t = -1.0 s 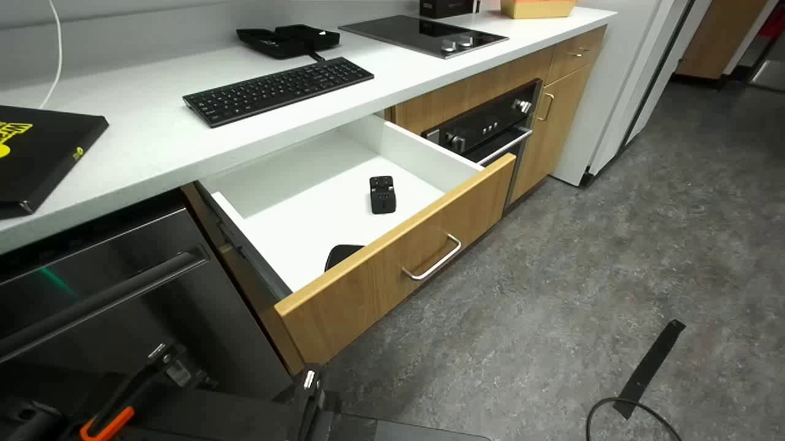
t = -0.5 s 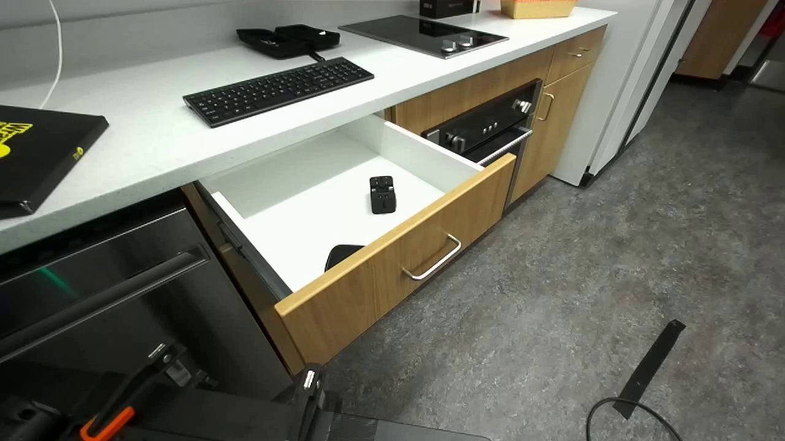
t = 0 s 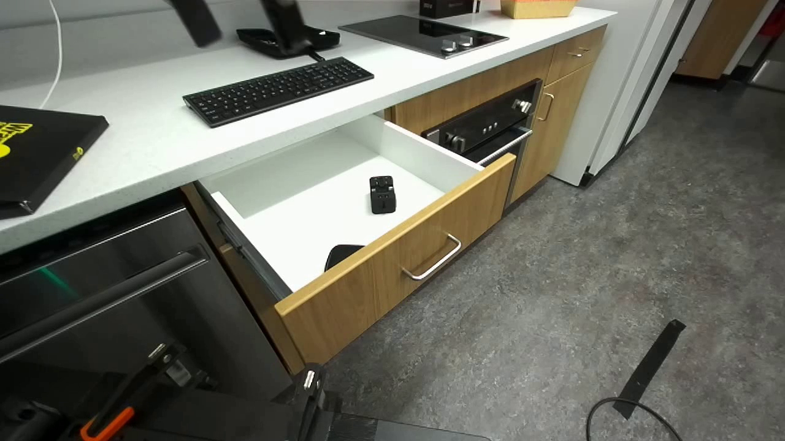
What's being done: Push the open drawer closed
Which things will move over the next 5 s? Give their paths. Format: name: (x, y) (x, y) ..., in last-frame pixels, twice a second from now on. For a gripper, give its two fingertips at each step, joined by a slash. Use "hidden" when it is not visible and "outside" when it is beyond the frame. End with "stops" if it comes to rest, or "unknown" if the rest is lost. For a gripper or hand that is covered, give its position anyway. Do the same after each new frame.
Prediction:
wooden drawer with white interior: (361, 224) (361, 224) (361, 224) (361, 224) (361, 224) (361, 224) (358, 222) (343, 210) (315, 187) (296, 172) (294, 170)
small black rectangular device: (383, 195) (383, 195) (383, 195) (383, 195) (383, 195) (383, 195) (381, 194) (366, 183) (338, 163) (319, 148) (319, 148)
gripper: (298, 42)/(218, 39) (447, 149)/(368, 132) (451, 141)/(372, 125) (574, 213)/(492, 182) (598, 261)/(536, 226) (568, 274)/(520, 243) (538, 284)/(495, 256) (483, 279)/(452, 251) (429, 232)/(401, 209) (402, 209)/(375, 191) (402, 209)/(376, 192)

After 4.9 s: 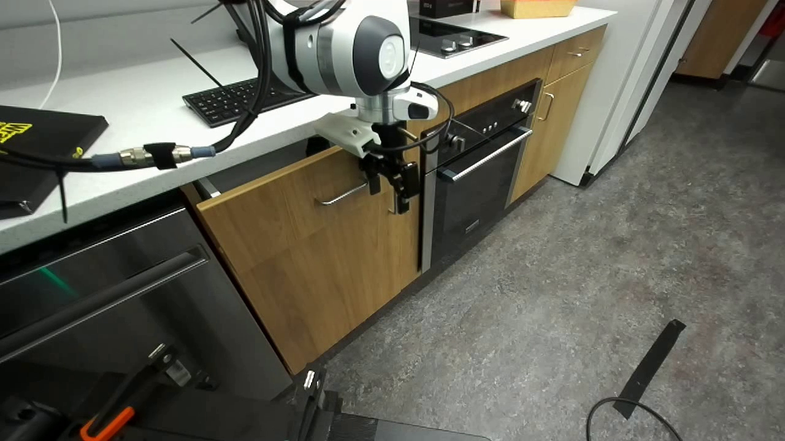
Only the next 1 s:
wooden drawer with white interior: (296, 172) (284, 162) (279, 158)
gripper: (403, 210)/(376, 192) (387, 197)/(359, 179) (380, 192)/(350, 175)

